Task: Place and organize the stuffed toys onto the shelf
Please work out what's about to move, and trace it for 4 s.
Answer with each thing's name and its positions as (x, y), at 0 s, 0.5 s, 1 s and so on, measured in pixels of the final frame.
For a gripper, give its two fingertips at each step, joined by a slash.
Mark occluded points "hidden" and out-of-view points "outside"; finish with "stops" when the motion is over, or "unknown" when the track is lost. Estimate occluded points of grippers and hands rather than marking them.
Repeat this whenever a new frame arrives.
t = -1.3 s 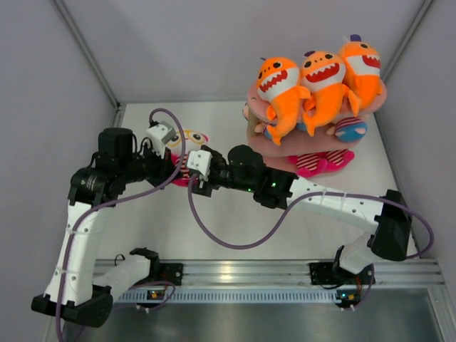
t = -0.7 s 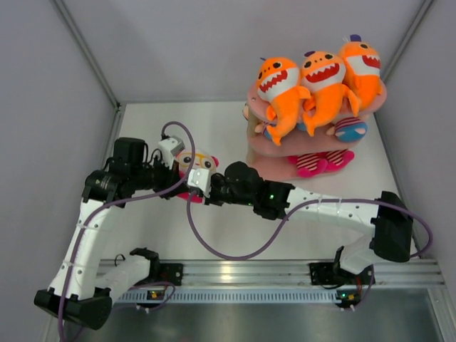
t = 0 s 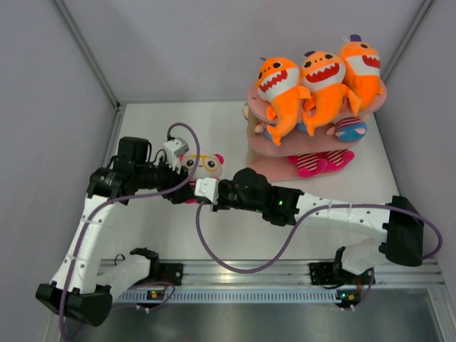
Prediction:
pink and white plush with yellow glasses: (200, 177) (248, 189) (275, 186) (285, 182) (285, 171) (279, 156) (277, 150) stops
robot's left gripper: (188, 186)/(197, 195) (174, 178)/(192, 188) (164, 180)/(184, 191) (160, 182)/(180, 194) (159, 182)/(179, 193) (160, 183)/(180, 194) (161, 183)/(181, 194) (150, 185)/(172, 196) (136, 190)/(161, 201)
robot's right gripper: (202, 192)/(202, 191) (251, 204)/(251, 203) (274, 201)/(274, 200) (285, 199)/(285, 198) (282, 187)/(282, 186) (275, 169)/(274, 168) (277, 173)/(274, 161) (272, 181)/(272, 157) (273, 194)/(297, 176)

